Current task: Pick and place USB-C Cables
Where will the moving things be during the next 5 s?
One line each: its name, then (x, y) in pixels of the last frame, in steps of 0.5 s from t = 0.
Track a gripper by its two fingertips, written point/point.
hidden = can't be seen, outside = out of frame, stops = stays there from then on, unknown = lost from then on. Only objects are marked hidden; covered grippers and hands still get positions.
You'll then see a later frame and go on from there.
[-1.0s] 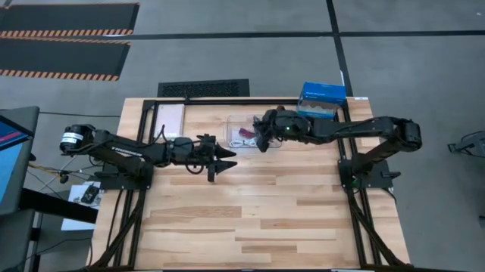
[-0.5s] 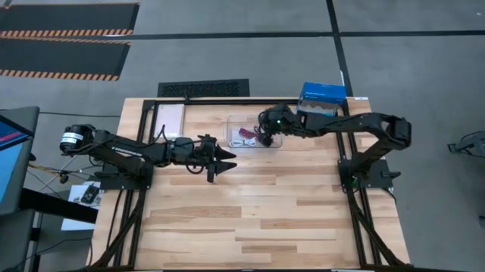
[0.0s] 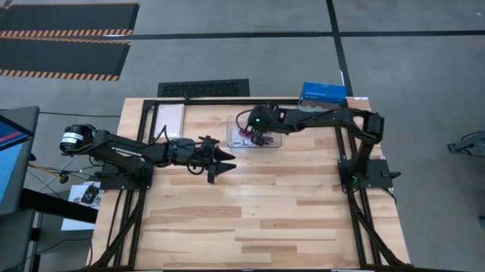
robot's left gripper: (235, 158)/(236, 165) (234, 159)/(236, 167) (234, 159)/(236, 167) (232, 155)/(233, 162) (194, 127)/(195, 135) (178, 125)/(180, 133) (191, 139)/(192, 147) (182, 139)/(183, 147) (188, 152)/(187, 160) (190, 158)/(188, 166) (190, 159)/(188, 167)
robot's right gripper: (255, 123)/(255, 123) (254, 127)/(254, 126) (252, 130)/(255, 123) (256, 123)/(260, 112) (299, 111)/(304, 99) (326, 128)/(329, 118) (320, 138)/(322, 129) (324, 139)/(325, 130) (316, 144)/(317, 135) (306, 149)/(307, 141) (304, 150)/(305, 142)

